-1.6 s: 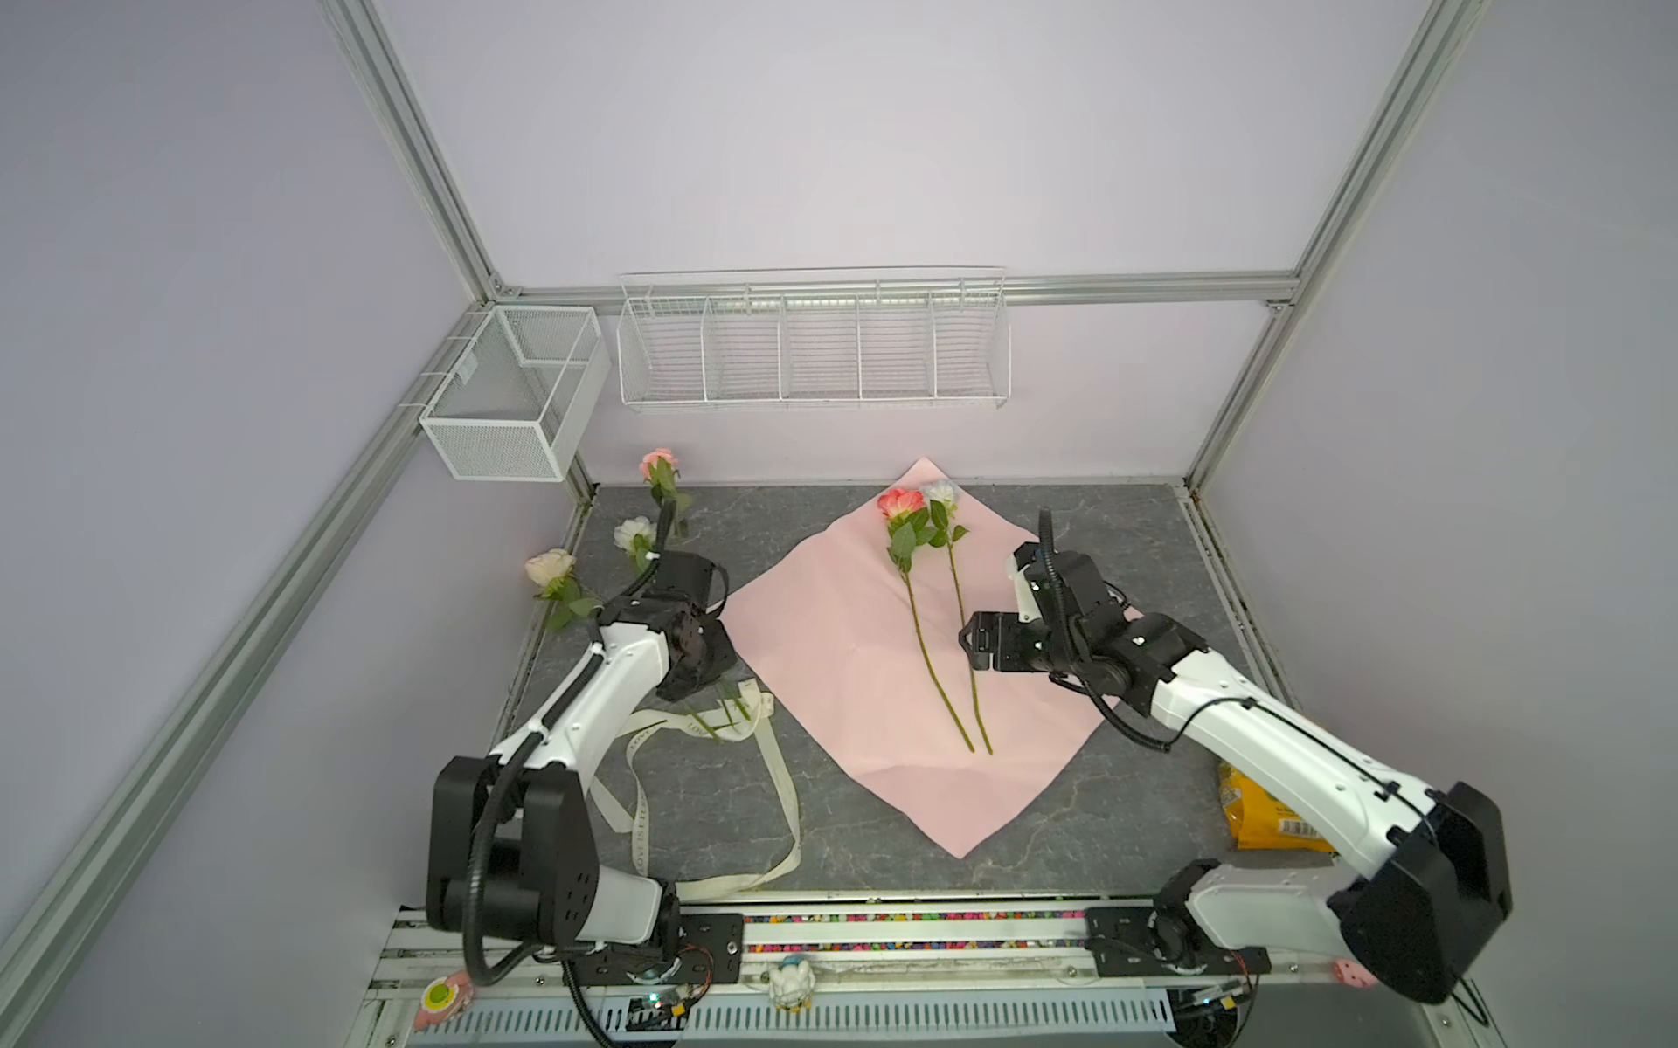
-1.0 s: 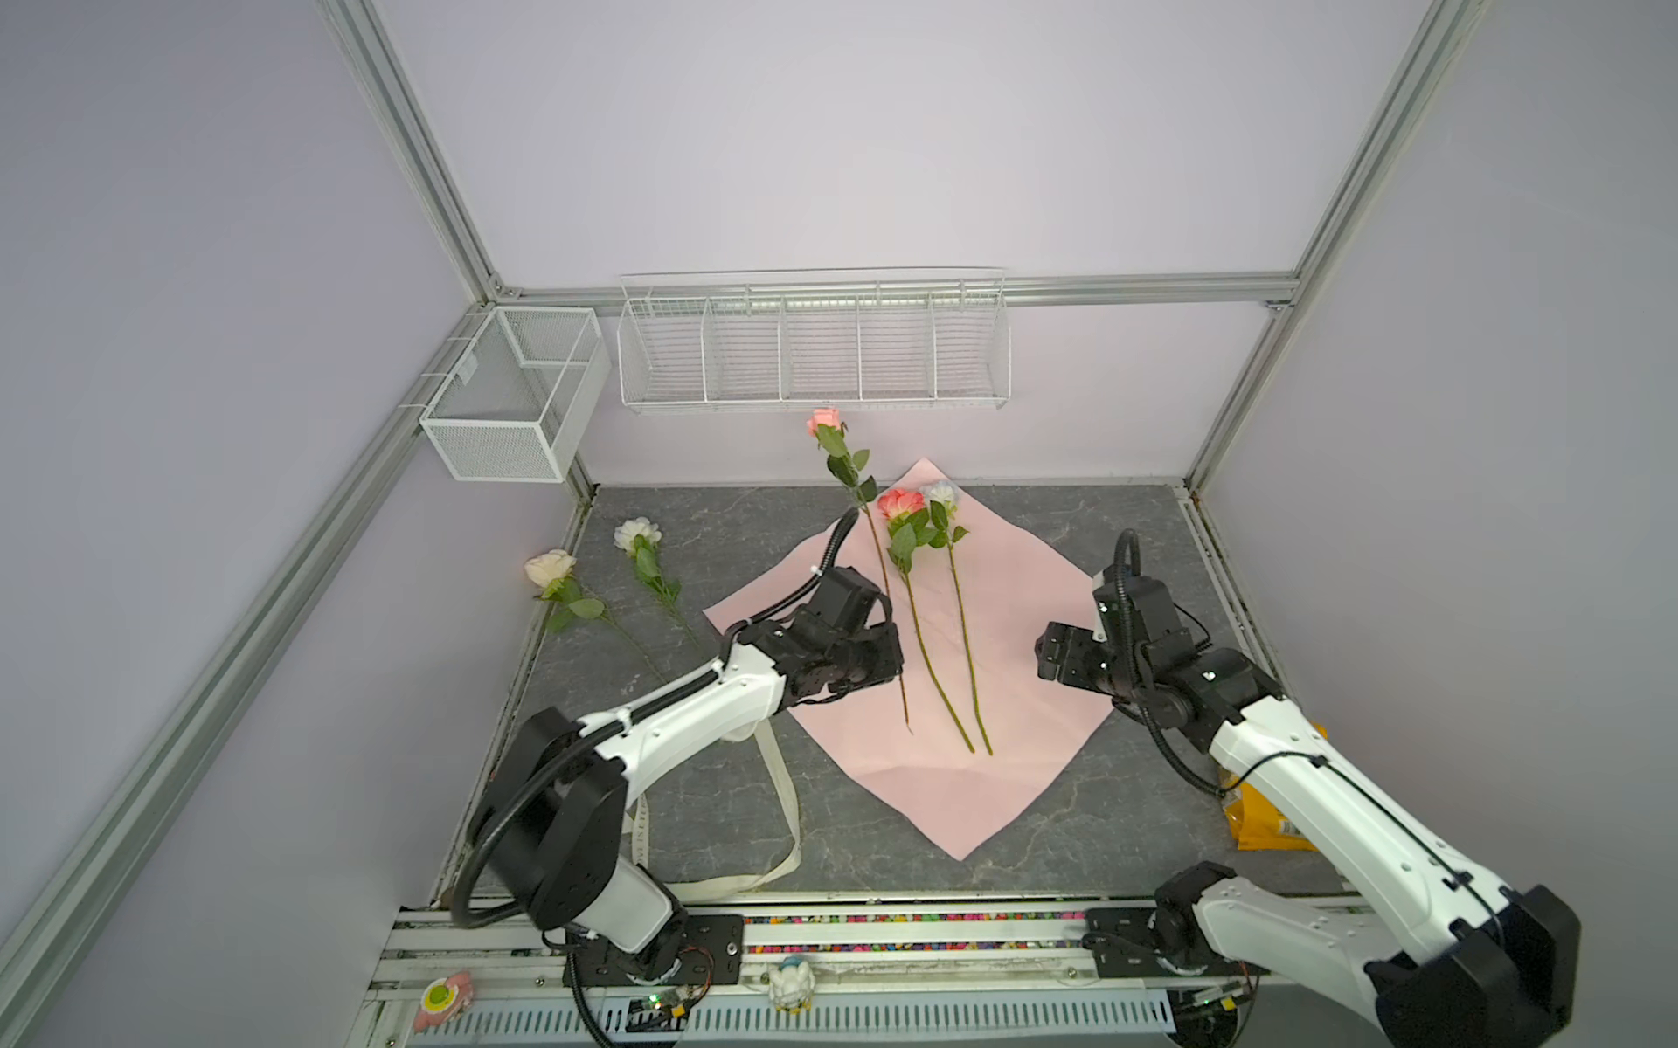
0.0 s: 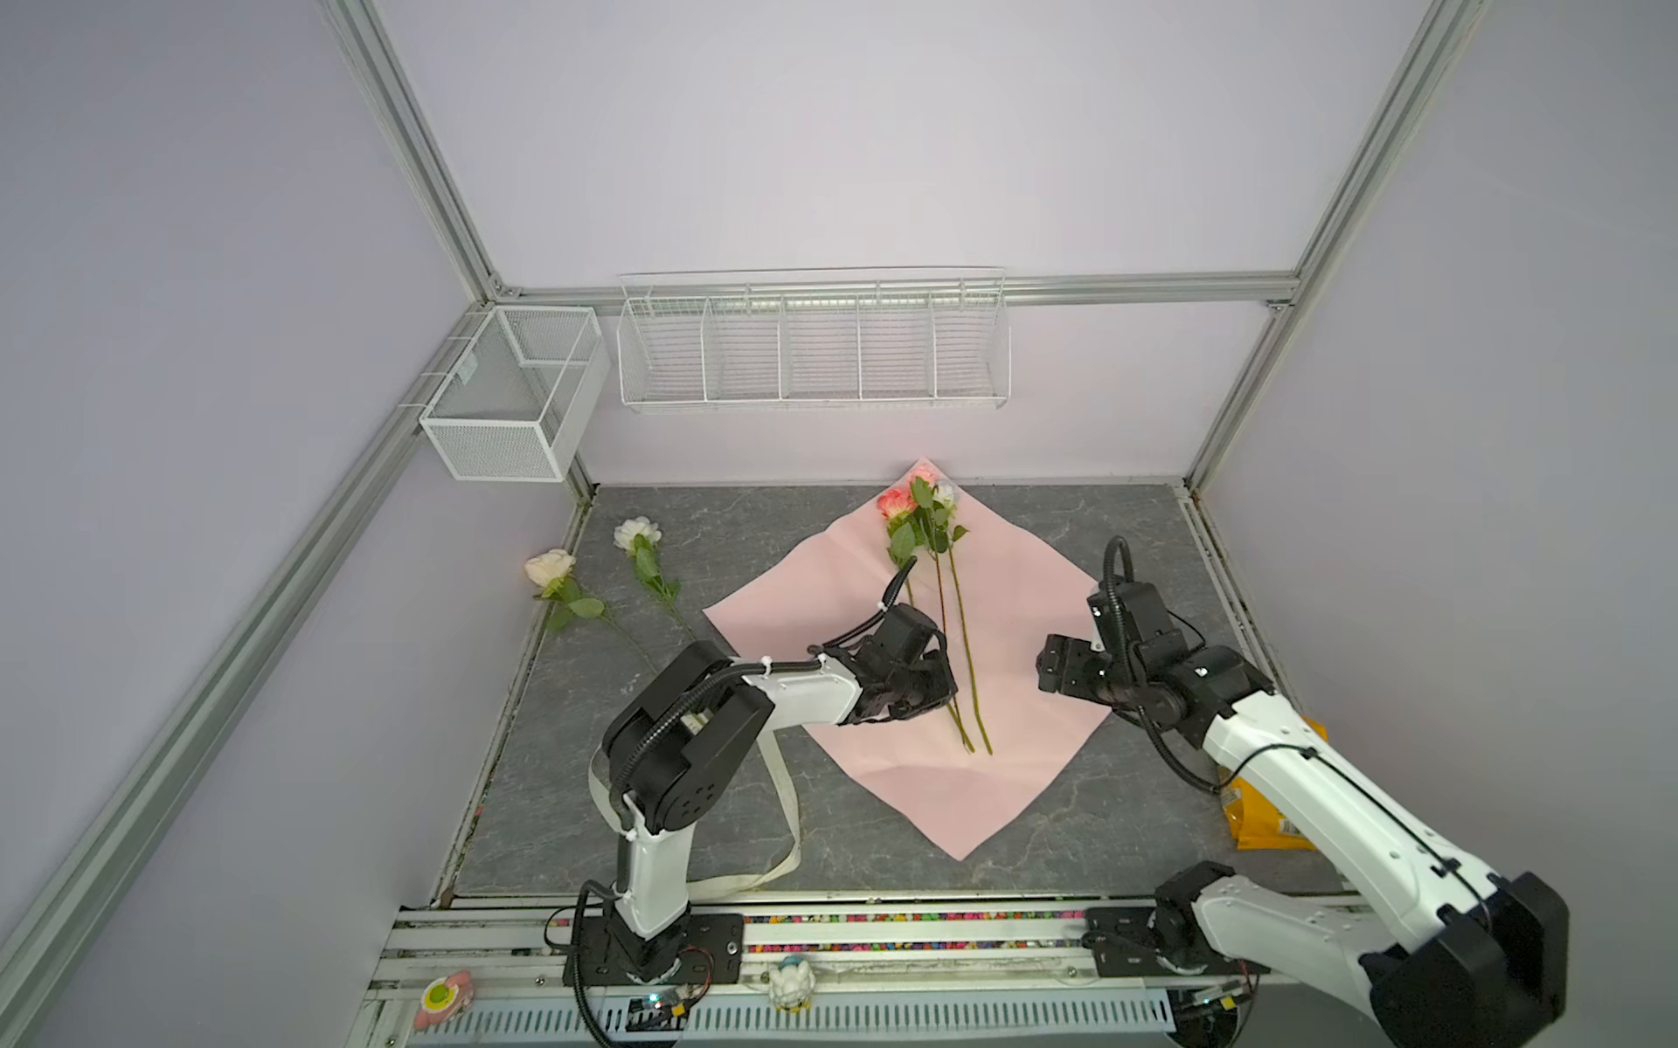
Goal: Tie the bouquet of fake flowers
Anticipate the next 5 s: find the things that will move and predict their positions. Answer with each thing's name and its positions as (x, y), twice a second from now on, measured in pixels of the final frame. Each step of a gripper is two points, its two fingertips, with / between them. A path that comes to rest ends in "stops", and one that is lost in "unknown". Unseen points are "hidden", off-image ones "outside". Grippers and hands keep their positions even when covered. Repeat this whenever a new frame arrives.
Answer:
cream fake rose: (613, 637) (613, 637) (614, 636) (615, 635) (616, 634) (618, 629) (661, 601) (831, 575) (888, 590) (894, 610) (893, 612)
left gripper: (944, 702)/(957, 686) (865, 667)/(878, 647) (793, 646)/(807, 622) (745, 677)/(768, 652) (698, 708)/(729, 682) (683, 716)/(708, 695) (714, 695)/(724, 686) (851, 683)/(857, 674) (902, 693)/(911, 683) (910, 715)/(920, 702) (829, 690)/(846, 674)
right gripper: (1041, 655)/(1041, 686) (1015, 652)/(1023, 685) (986, 652)/(1003, 685) (949, 661)/(968, 690) (912, 670)/(934, 695) (909, 668)/(930, 694) (962, 646)/(969, 680) (1012, 645)/(1018, 676) (1010, 651)/(1018, 682) (1007, 652)/(1015, 684) (967, 644)/(980, 674)

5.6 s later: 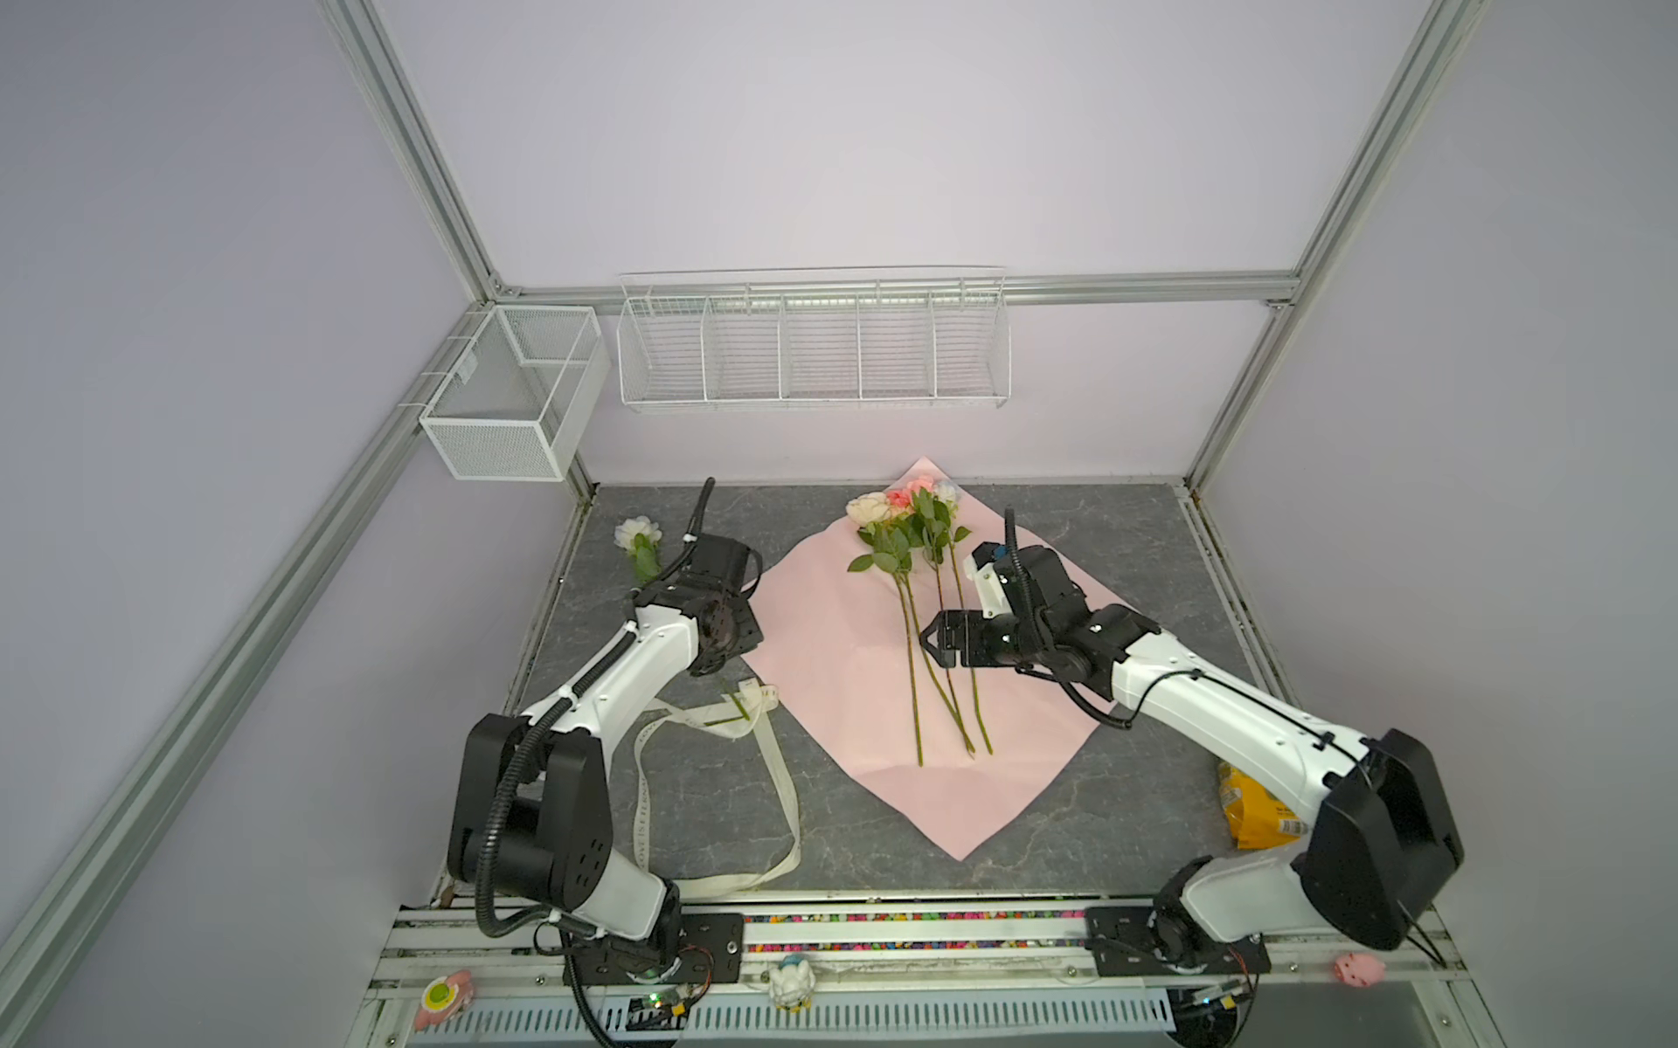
white fake flower: (676, 610) (676, 610) (676, 610) (675, 612) (672, 615) (689, 615) (718, 613) (902, 566) (913, 602) (918, 624) (913, 624)
left gripper: (731, 660)/(758, 639) (688, 648)/(717, 627) (672, 627)/(701, 606) (668, 618)/(693, 600) (672, 616)/(691, 604) (689, 617)/(701, 606) (713, 618)/(721, 608) (897, 587)/(905, 576) (908, 610)/(918, 601) (910, 625)/(927, 614) (894, 625)/(908, 605)
right gripper: (920, 634)/(939, 663) (905, 640)/(922, 668) (901, 649)/(917, 675) (902, 657)/(917, 683) (906, 665)/(919, 691) (921, 662)/(932, 692) (944, 652)/(952, 689) (1028, 650)/(1028, 681) (1020, 661)/(1023, 691) (1009, 664)/(1016, 694) (1025, 704)/(1036, 736)

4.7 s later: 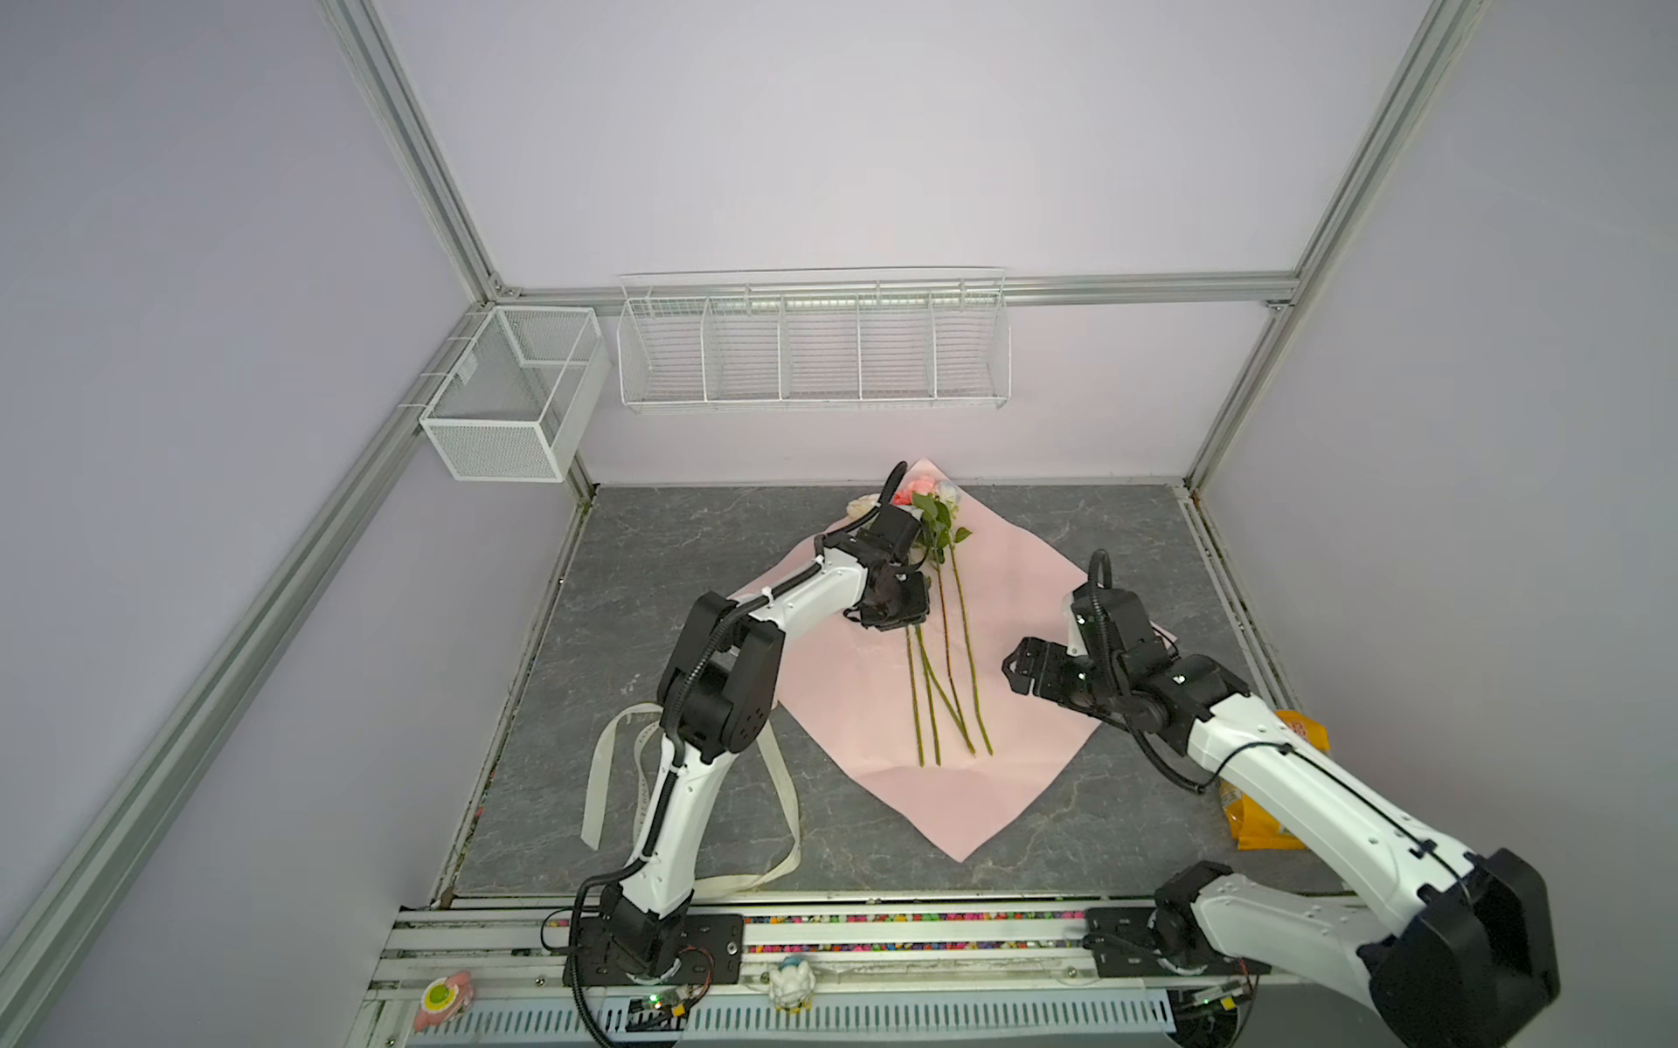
left gripper: (905, 626)/(928, 613) (886, 624)/(894, 600) (868, 673)/(878, 642) (846, 706)/(859, 671) (823, 739)/(839, 700) (831, 747)/(849, 710) (852, 752)/(871, 720) (898, 767)/(915, 747) (890, 765)/(901, 750) stops
right gripper: (1004, 660)/(1012, 692) (1038, 734)/(1051, 765) (1036, 781)/(1049, 810) (1011, 820)/(1029, 846) (986, 859)/(1009, 883) (947, 786)/(957, 796) (944, 744)/(952, 757) (930, 726)/(938, 740) (945, 731)/(955, 749) (988, 742)/(995, 761) (1016, 750)/(1021, 768)

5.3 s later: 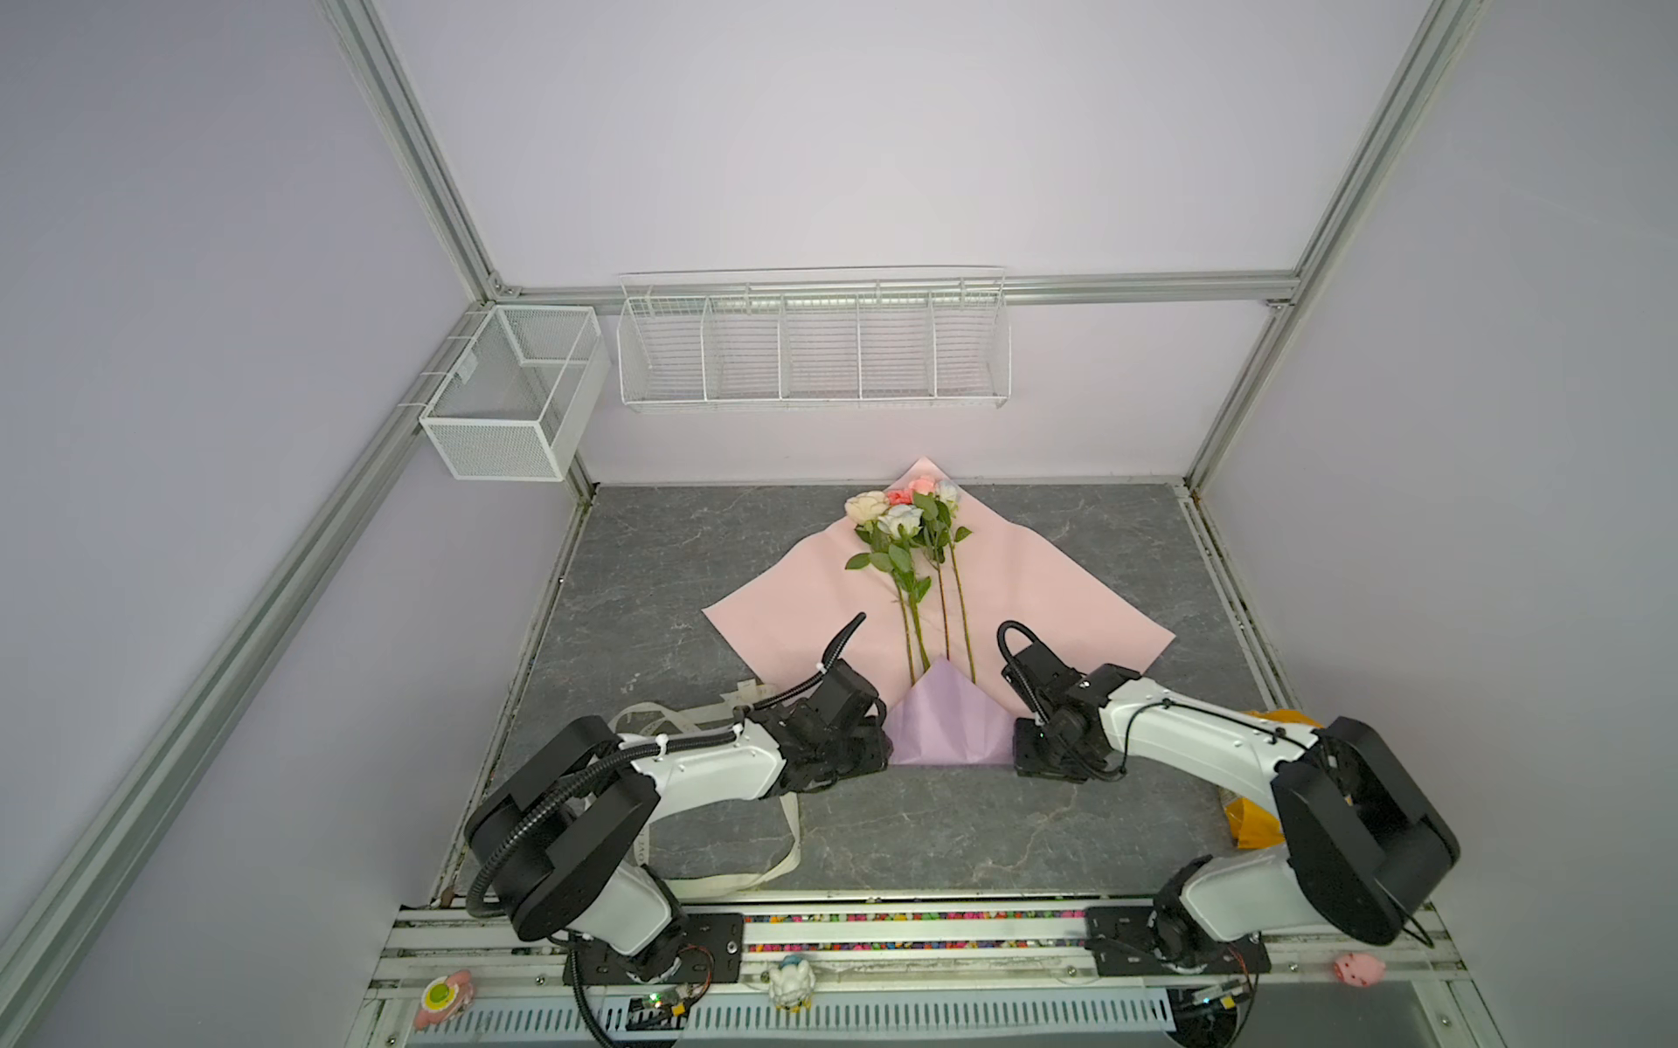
left gripper: (878, 768)/(889, 752) (878, 768)/(889, 752) (901, 753)/(915, 733) (922, 749)/(935, 732) (926, 749)/(939, 734) (926, 749)/(939, 734) (921, 752)/(934, 736) (899, 762)/(913, 746) (875, 773)/(888, 758) (852, 765)/(867, 745) (829, 752)/(846, 727)
right gripper: (1017, 752)/(1023, 768) (989, 739)/(999, 757) (983, 737)/(993, 755) (983, 736)/(993, 755) (979, 745)/(990, 761) (1009, 745)/(1018, 762) (1026, 749)/(1034, 765) (990, 744)/(998, 758) (947, 737)/(955, 751) (934, 733)/(942, 746) (928, 729)/(936, 742)

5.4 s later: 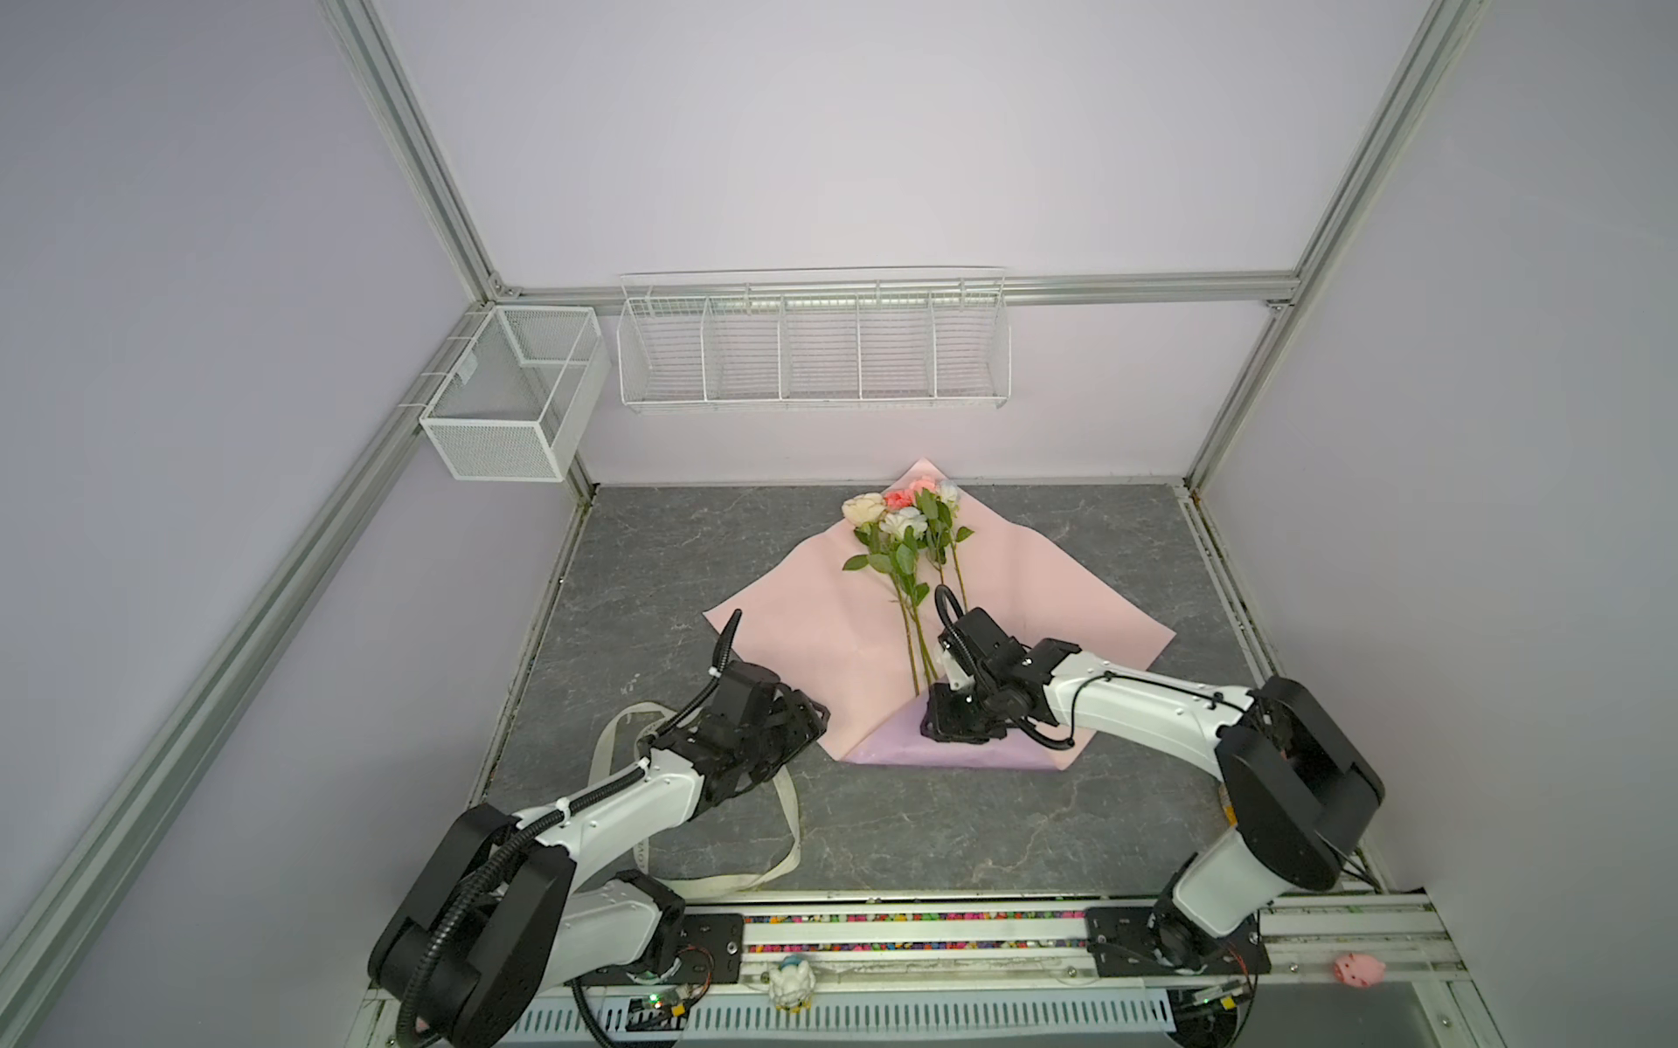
left gripper: (810, 741)/(829, 713) (818, 713)/(840, 685) (823, 700)/(844, 675) (826, 696)/(842, 679) (835, 688)/(847, 674) (849, 671)/(860, 658) (863, 664)/(873, 651) (851, 682)/(861, 667) (841, 687)/(852, 671) stops

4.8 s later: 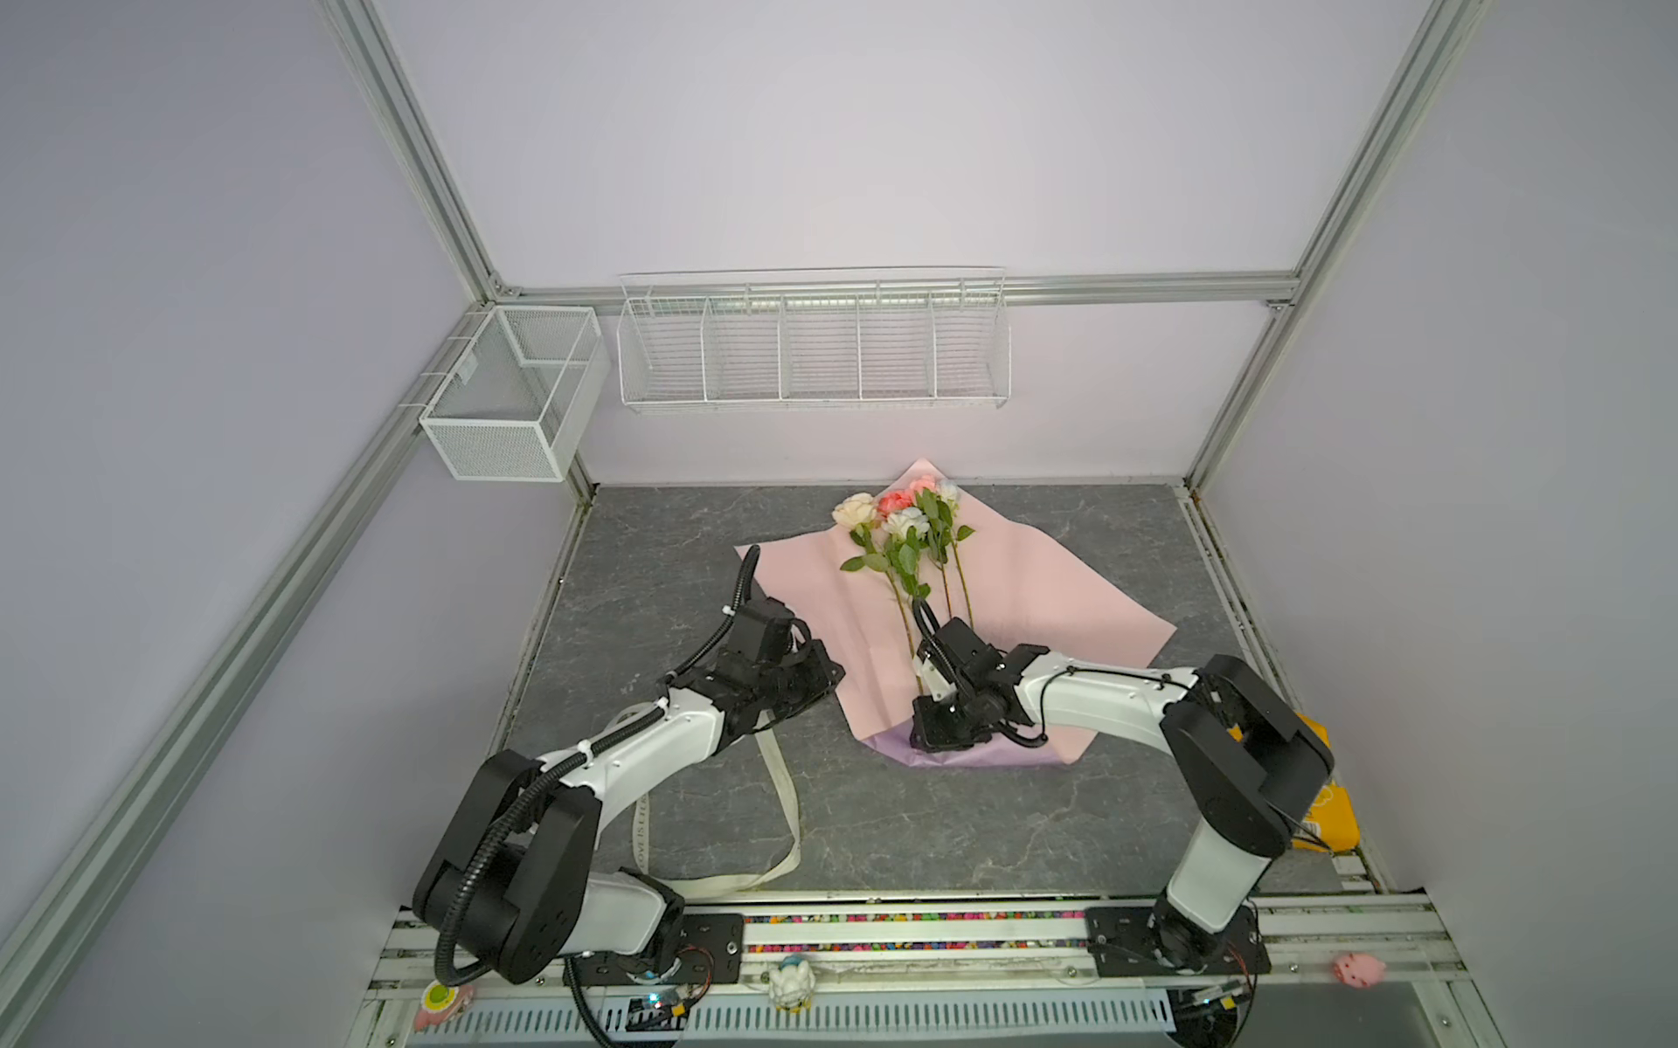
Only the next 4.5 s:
pink and purple wrapping paper: (954, 618) (953, 618) (952, 618) (964, 619) (983, 621) stops
left gripper: (829, 689)/(842, 671) (830, 685)/(841, 670) (831, 680)/(839, 669) (845, 667)/(853, 656) (867, 647)/(877, 637) (898, 640)/(907, 630) (925, 641)/(933, 631) (930, 645)/(940, 633) (931, 649)/(944, 632) (902, 664)/(920, 644)
right gripper: (912, 739)/(923, 749) (911, 742)/(922, 754) (910, 745)/(921, 758) (912, 744)/(923, 756) (917, 740)/(927, 751) (935, 722)/(949, 737) (946, 706)/(966, 729) (930, 690)/(948, 710) (934, 695)/(948, 712) (941, 702)/(954, 718)

